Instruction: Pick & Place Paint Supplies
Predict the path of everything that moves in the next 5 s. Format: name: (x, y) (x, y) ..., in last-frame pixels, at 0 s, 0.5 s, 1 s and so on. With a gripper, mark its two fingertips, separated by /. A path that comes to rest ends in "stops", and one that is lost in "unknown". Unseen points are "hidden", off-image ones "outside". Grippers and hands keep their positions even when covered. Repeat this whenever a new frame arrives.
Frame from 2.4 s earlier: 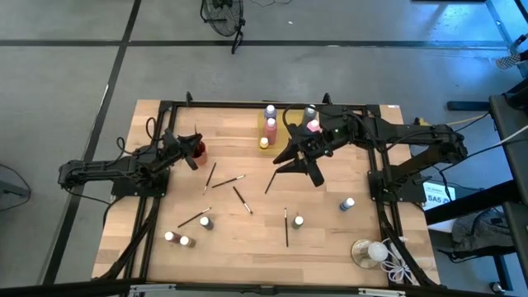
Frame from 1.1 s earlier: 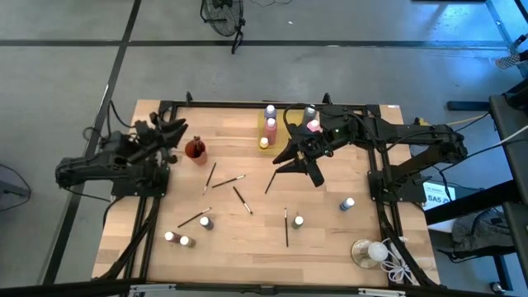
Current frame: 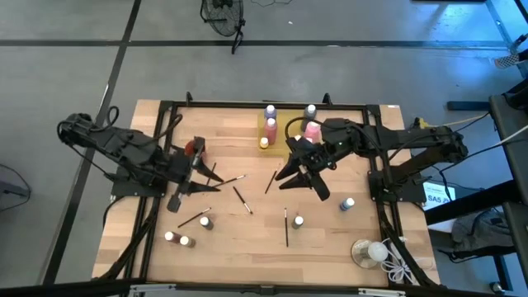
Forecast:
robot's left gripper: (224, 182)/(221, 189) (220, 198)/(214, 207) (217, 197)/(205, 215) (198, 217)/(185, 234) (194, 195)/(187, 212) (199, 204)/(192, 220) (204, 211)/(197, 226) (207, 216)/(200, 230) (209, 214)/(202, 228) (212, 216)/(205, 230) (212, 219)/(207, 229)
robot's right gripper: (279, 189)/(275, 181) (285, 208)/(280, 199) (280, 207)/(277, 197) (264, 213)/(262, 205) (260, 219)/(258, 210) (259, 218)/(257, 209) (259, 217)/(257, 209) (259, 217)/(257, 209) (258, 214)/(256, 206) stops

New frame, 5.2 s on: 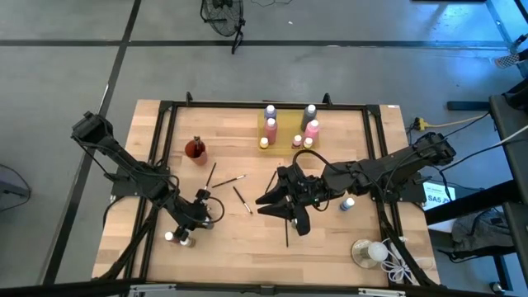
dark paint bottle with white cap: (207, 224) (207, 221) (208, 206) (226, 183) (237, 180) (248, 178) (254, 177) stops
robot's left gripper: (211, 221)/(207, 228) (209, 221)/(206, 228) (208, 206)/(206, 213) (232, 176)/(231, 184) (251, 178)/(250, 186) (259, 177)/(259, 186) (259, 172)/(259, 181) stops
robot's right gripper: (257, 211)/(255, 203) (259, 216)/(258, 206) (264, 215)/(264, 202) (258, 184)/(261, 169) (255, 182)/(256, 166) (253, 183)/(254, 167) (250, 183)/(251, 167) (246, 182)/(247, 167) (246, 177)/(247, 166) stops

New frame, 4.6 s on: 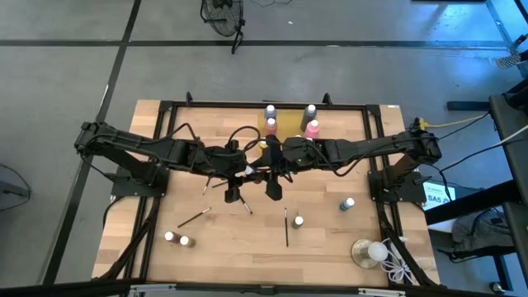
dark paint bottle with white cap: (252, 173) (252, 173) (252, 172) (254, 171) (266, 164) (292, 142) (305, 120) (302, 111) (296, 110) (291, 109) (289, 110)
robot's left gripper: (257, 169)/(257, 177) (257, 169)/(257, 177) (256, 168)/(257, 177) (256, 168)/(257, 177) (252, 156)/(253, 170) (231, 141)/(235, 154) (212, 134)/(216, 147) (184, 115)/(190, 127) (179, 110)/(185, 122) (179, 111)/(186, 123) (185, 115)/(192, 126)
robot's right gripper: (246, 174)/(247, 167) (246, 173)/(247, 167) (247, 173)/(247, 167) (249, 171)/(249, 165) (261, 165)/(262, 158) (284, 150)/(285, 144) (318, 108)/(321, 102) (297, 109)/(300, 105) (293, 104)/(297, 102) (288, 107)/(292, 105) (290, 103)/(294, 100)

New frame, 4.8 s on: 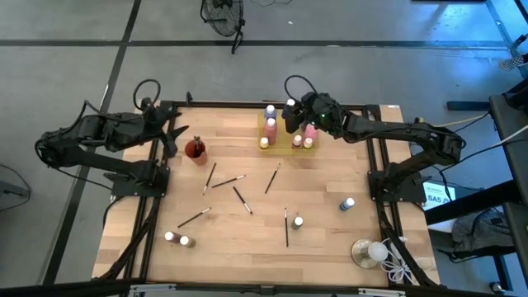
dark paint bottle with white cap: (289, 110) (289, 110) (287, 113) (283, 115) (281, 121) (280, 128) (279, 136) (274, 139) (276, 139) (277, 139) (274, 143)
robot's right gripper: (287, 106)/(291, 103) (287, 107)/(291, 105) (285, 109)/(290, 107) (283, 109)/(287, 106) (288, 118)/(293, 114) (284, 127)/(289, 124) (277, 135)/(281, 131) (273, 137)/(277, 133) (274, 138)/(278, 135) (275, 138)/(279, 135) (273, 142)/(277, 139)

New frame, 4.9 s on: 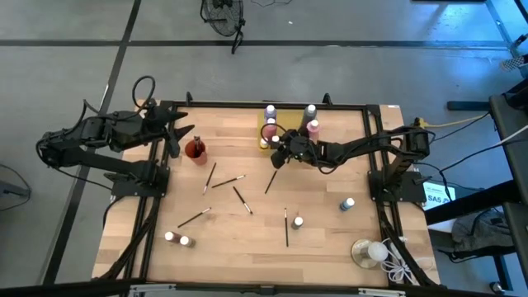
robot's right gripper: (273, 142)/(277, 139) (271, 145)/(275, 141) (271, 146)/(274, 142) (271, 147)/(275, 142) (270, 150)/(274, 144) (270, 149)/(275, 144) (270, 149)/(275, 143) (272, 146)/(277, 140) (270, 148)/(277, 139) (272, 159)/(277, 146) (291, 180)/(297, 167)

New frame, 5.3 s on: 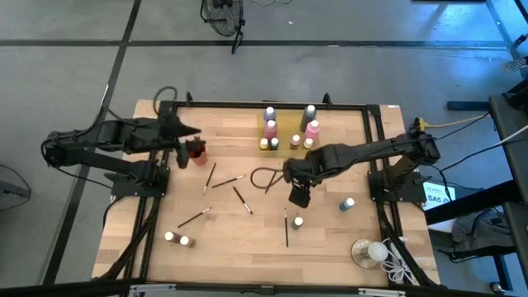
robot's left gripper: (202, 131)/(206, 141) (222, 159)/(220, 173) (233, 170)/(228, 183) (239, 179)/(233, 191) (250, 200)/(243, 210) (249, 208)/(242, 217) (256, 210)/(248, 218) (255, 208)/(247, 216) (253, 211)/(248, 216) (252, 212)/(250, 214) (251, 212)/(251, 212)
robot's right gripper: (296, 191)/(301, 178) (292, 193)/(300, 181) (295, 177)/(306, 163) (305, 192)/(312, 171) (314, 225)/(316, 202) (309, 228)/(312, 205) stops

